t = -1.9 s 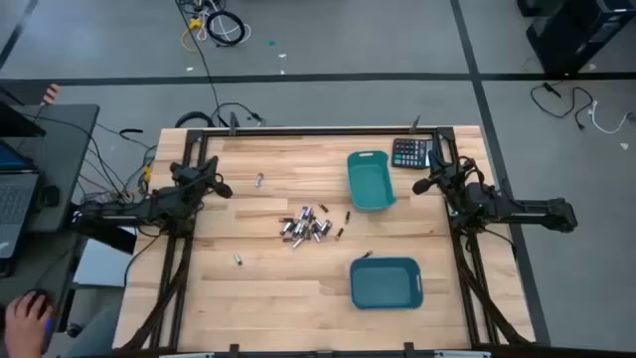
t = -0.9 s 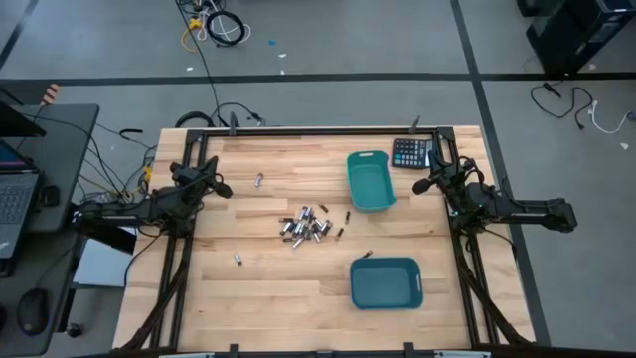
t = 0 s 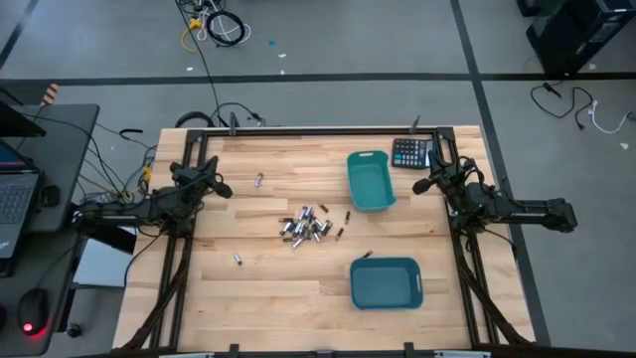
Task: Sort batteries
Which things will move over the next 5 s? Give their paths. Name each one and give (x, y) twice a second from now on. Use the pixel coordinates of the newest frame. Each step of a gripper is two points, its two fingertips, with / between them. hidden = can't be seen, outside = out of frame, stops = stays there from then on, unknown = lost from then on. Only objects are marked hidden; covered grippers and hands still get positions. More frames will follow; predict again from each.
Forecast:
robot's left gripper: (218, 157)/(218, 158) (217, 156)/(217, 156) (218, 156)/(218, 157) (218, 156)/(218, 157) (226, 160)/(226, 161) (242, 190)/(242, 191) (263, 193)/(263, 193) (264, 186)/(264, 186) (262, 180)/(262, 181) (269, 178)/(270, 178) (269, 174)/(269, 174)
robot's right gripper: (429, 152)/(429, 152) (429, 152)/(429, 152) (429, 152)/(429, 152) (429, 152)/(429, 152) (421, 154)/(421, 154) (411, 172)/(411, 172) (402, 170)/(402, 170) (390, 159)/(390, 159) (386, 160)/(386, 160) (390, 152)/(390, 152) (393, 148)/(395, 146)

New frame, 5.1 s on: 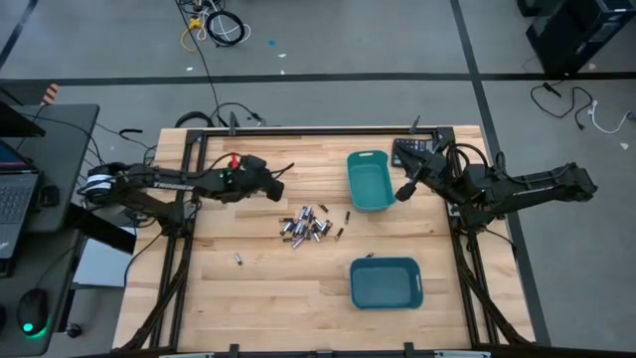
robot's left gripper: (267, 175)/(267, 175) (260, 178)/(260, 178) (255, 176)/(260, 178) (256, 178)/(262, 181) stops

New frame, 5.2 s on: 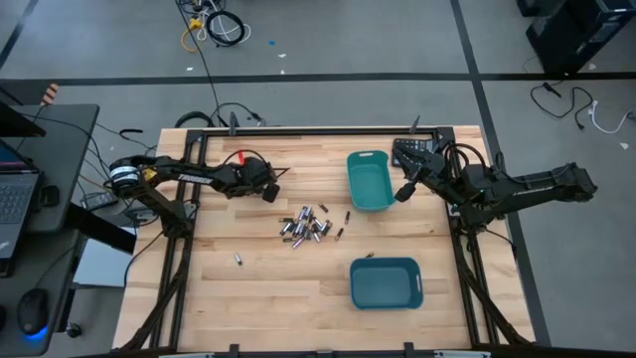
silver battery: hidden hidden (290, 169) (294, 168) (301, 167) (319, 167) (343, 164) (364, 162) (368, 170) (364, 176) (362, 178)
robot's left gripper: (258, 179)/(260, 180) (285, 170)/(286, 172) (287, 170)/(288, 172) (288, 170)/(289, 172) (300, 168)/(301, 170) (318, 175)/(318, 177) (339, 161)/(339, 164) (361, 162)/(361, 164) (364, 168)/(364, 170) (359, 176)/(360, 178) (356, 178)/(357, 180)
robot's right gripper: (392, 150)/(394, 147) (394, 146)/(396, 143) (394, 143)/(397, 140) (394, 143)/(396, 141) (393, 145)/(395, 142) (394, 144)/(396, 142) (405, 134)/(407, 133) (433, 125)/(435, 124) stops

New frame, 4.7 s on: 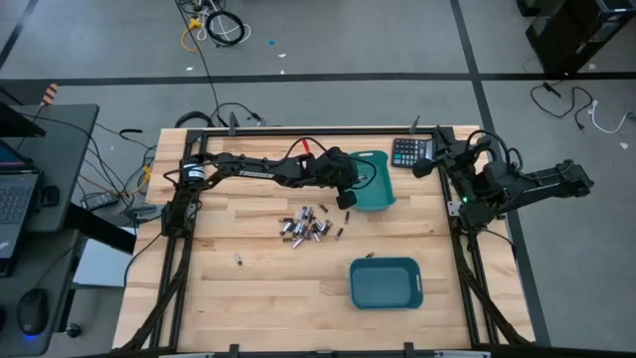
silver battery: (363, 178) (362, 178) (362, 179) (362, 180) (377, 203) stops
robot's left gripper: (357, 178)/(358, 180) (356, 178)/(357, 181) (356, 178)/(357, 182) (357, 177)/(359, 182) (359, 174)/(361, 181) (341, 177)/(342, 185) (298, 188)/(299, 195) (272, 216)/(273, 223) (240, 259)/(243, 263) (235, 255)/(241, 257) (237, 256)/(243, 258)

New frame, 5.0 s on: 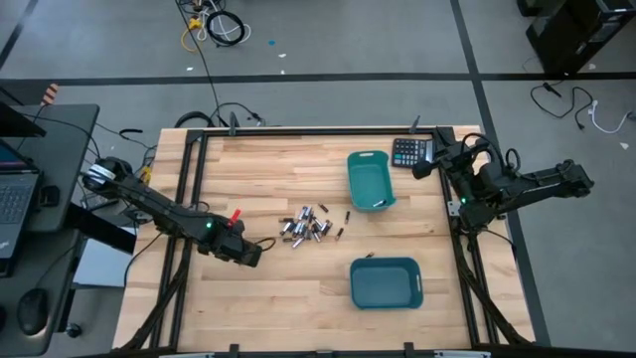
silver and black battery: hidden hidden hidden hidden hidden (324, 203) (339, 187) (343, 186) (346, 185) (348, 182) (350, 179)
robot's left gripper: (237, 256)/(243, 258) (235, 258)/(241, 259) (234, 259)/(240, 260) (236, 258)/(237, 258) (273, 227)/(274, 228) (325, 200)/(325, 201) (340, 187)/(340, 188) (346, 184)/(346, 185) (346, 184)/(346, 185) (348, 177)/(349, 178) (352, 177)/(352, 177)
robot's right gripper: (433, 130)/(434, 130) (433, 130)/(434, 129) (433, 130)/(434, 129) (433, 130)/(434, 130) (408, 142)/(409, 142) (372, 179)/(373, 177) (353, 197)/(355, 189) (347, 196)/(350, 185) (344, 194)/(348, 183) (343, 193)/(347, 182) (345, 182)/(349, 172)

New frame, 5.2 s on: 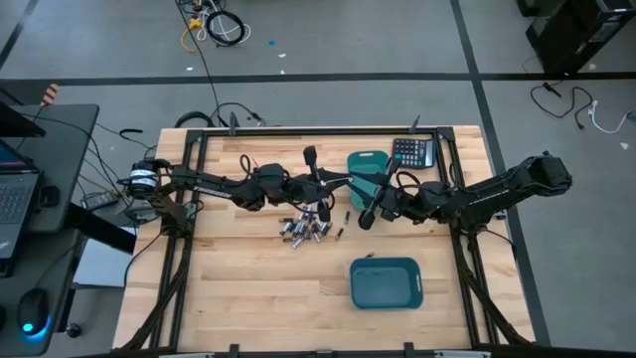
silver and black battery: (351, 179) (351, 179) (358, 185) (363, 212) (361, 237) hidden hidden hidden hidden hidden hidden
robot's left gripper: (352, 177)/(352, 177) (351, 175)/(352, 180) (341, 168)/(346, 180) (319, 159)/(327, 170) (322, 185)/(329, 197) (324, 199)/(329, 211) (328, 160)/(331, 172) (316, 131)/(320, 141) (296, 98)/(301, 108) (298, 97)/(301, 108) (294, 93)/(298, 104)
robot's right gripper: (345, 181)/(349, 174) (347, 178)/(347, 177) (362, 185)/(363, 184) (359, 234)/(359, 233) (359, 248)/(359, 247) (369, 202)/(370, 201) (376, 158)/(376, 157) (376, 157)/(376, 156) (375, 140)/(375, 139) (367, 143)/(368, 142) (375, 146)/(375, 145)

